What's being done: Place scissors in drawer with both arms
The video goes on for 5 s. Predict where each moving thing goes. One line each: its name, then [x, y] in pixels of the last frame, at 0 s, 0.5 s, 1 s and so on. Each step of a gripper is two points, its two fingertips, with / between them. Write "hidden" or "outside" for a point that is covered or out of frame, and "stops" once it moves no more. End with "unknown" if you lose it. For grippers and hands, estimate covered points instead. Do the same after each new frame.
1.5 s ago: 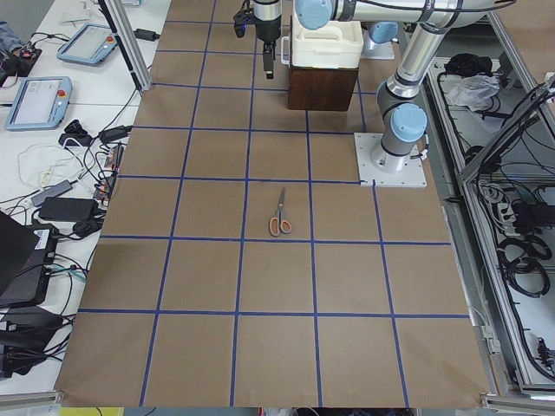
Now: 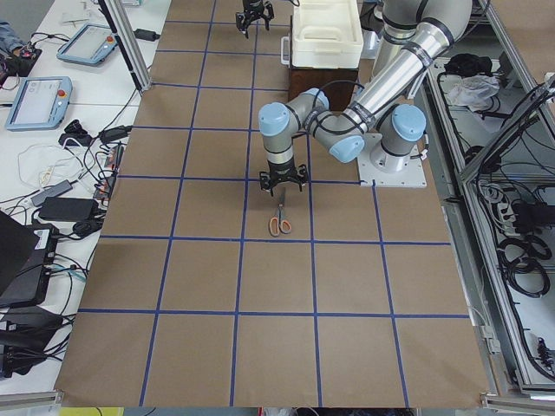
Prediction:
orange-handled scissors: [280, 216] [280, 216] [280, 216] [280, 216] [280, 216] [280, 216] [280, 216] [282, 216] [282, 216] [279, 215] [272, 205]
robot's left gripper: [274, 193]/[300, 188] [268, 205]/[293, 206] [270, 210]/[294, 213] [272, 211]/[296, 213] [273, 212]/[297, 214] [273, 212]/[296, 214] [272, 212]/[295, 214] [273, 212]/[292, 213] [277, 213]/[287, 213] [275, 211]/[285, 212] [265, 208]/[274, 209]
robot's right gripper: [248, 38]/[267, 30] [252, 50]/[271, 43] [258, 56]/[277, 48] [263, 58]/[282, 49] [267, 58]/[286, 49] [269, 59]/[287, 50] [269, 61]/[287, 52] [269, 62]/[287, 52] [270, 63]/[287, 53] [266, 64]/[283, 55] [260, 64]/[278, 55]

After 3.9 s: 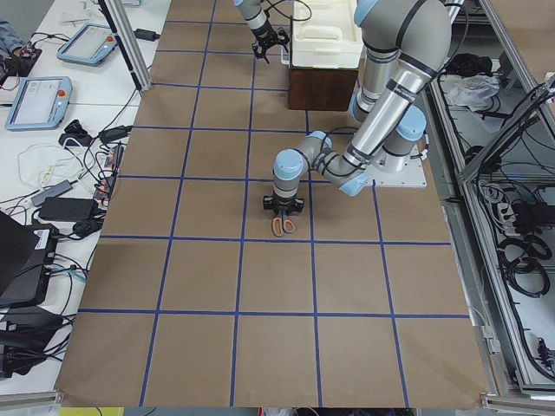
orange-handled scissors: [283, 216] [279, 215] [275, 212] [258, 173] [241, 133] [236, 105] [244, 88] [251, 70] stops
wooden drawer with white handle: [311, 57] [309, 57] [306, 57] [301, 57] [296, 57] [290, 57] [284, 57] [277, 57] [273, 57] [269, 57] [266, 57]
robot's left gripper: [276, 213]/[288, 213] [276, 211]/[285, 212] [268, 209]/[277, 210] [248, 185]/[258, 186] [229, 138]/[240, 137] [231, 91]/[242, 89] [244, 73]/[254, 72] stops
robot's right gripper: [270, 63]/[287, 53] [267, 64]/[285, 54] [260, 64]/[278, 55] [256, 62]/[274, 53] [250, 62]/[268, 53] [246, 64]/[264, 55] [241, 63]/[259, 55] [238, 63]/[256, 55] [233, 62]/[252, 54] [230, 61]/[248, 54] [227, 60]/[245, 53]

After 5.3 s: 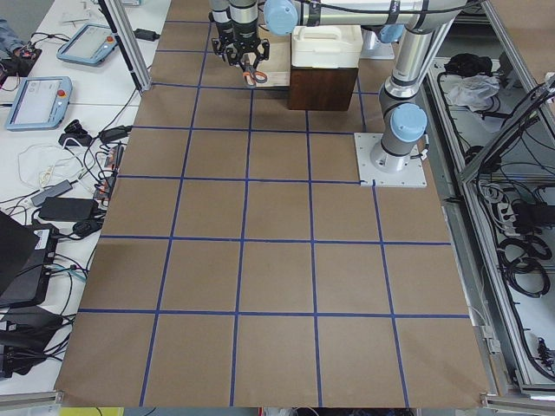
orange-handled scissors: [251, 70] [257, 59] [261, 52] [262, 51] [263, 50] [265, 51] [268, 52] [269, 54] [270, 57] stops
robot's left gripper: [245, 73]/[255, 71] [254, 57]/[264, 56] [257, 54]/[266, 53] [257, 53]/[267, 52] [258, 51]/[267, 50] [255, 50]/[264, 49] [263, 52]/[271, 51] [266, 55]/[274, 54] [267, 56]/[275, 55] [262, 56]/[280, 51] [258, 48]/[277, 41]
robot's right gripper: [225, 61]/[244, 54] [222, 62]/[240, 56] [220, 62]/[238, 55] [217, 51]/[236, 44] [217, 27]/[232, 18] [224, 4]/outside outside outside outside outside outside

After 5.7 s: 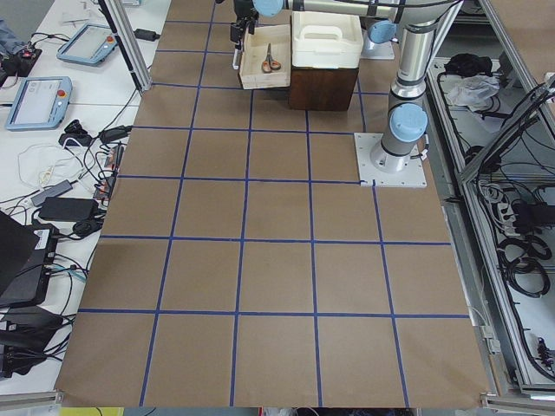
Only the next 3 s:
robot's left gripper: [239, 49]/[251, 35] [247, 55]/[251, 38] [262, 63]/[264, 45] [262, 67]/[262, 49] [259, 66]/[258, 48] stops

